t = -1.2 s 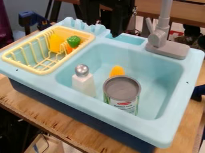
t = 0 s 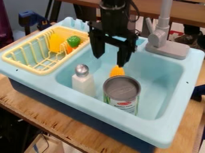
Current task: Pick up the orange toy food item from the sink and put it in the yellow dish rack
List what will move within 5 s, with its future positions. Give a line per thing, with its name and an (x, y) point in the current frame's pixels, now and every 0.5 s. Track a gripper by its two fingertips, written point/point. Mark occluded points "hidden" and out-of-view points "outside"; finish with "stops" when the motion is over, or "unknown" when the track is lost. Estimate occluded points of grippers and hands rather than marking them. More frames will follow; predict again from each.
orange toy corn: (117, 74) (117, 74) (117, 74) (117, 74) (117, 74) (103, 43) (66, 21) (45, 33) (51, 53) (53, 63) (51, 65)
black robot gripper: (98, 58)/(120, 66) (97, 66)/(119, 74) (98, 71)/(120, 78) (102, 72)/(119, 78) (106, 74)/(119, 78) (90, 42)/(104, 46) (52, 18)/(67, 24) (32, 31)/(45, 35) (40, 52)/(52, 56) (43, 64)/(54, 66) (39, 57)/(54, 59)

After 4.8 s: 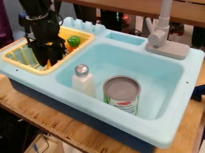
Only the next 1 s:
black robot gripper: (43, 66)/(53, 68) (34, 43)/(55, 45) (37, 11)/(63, 15)

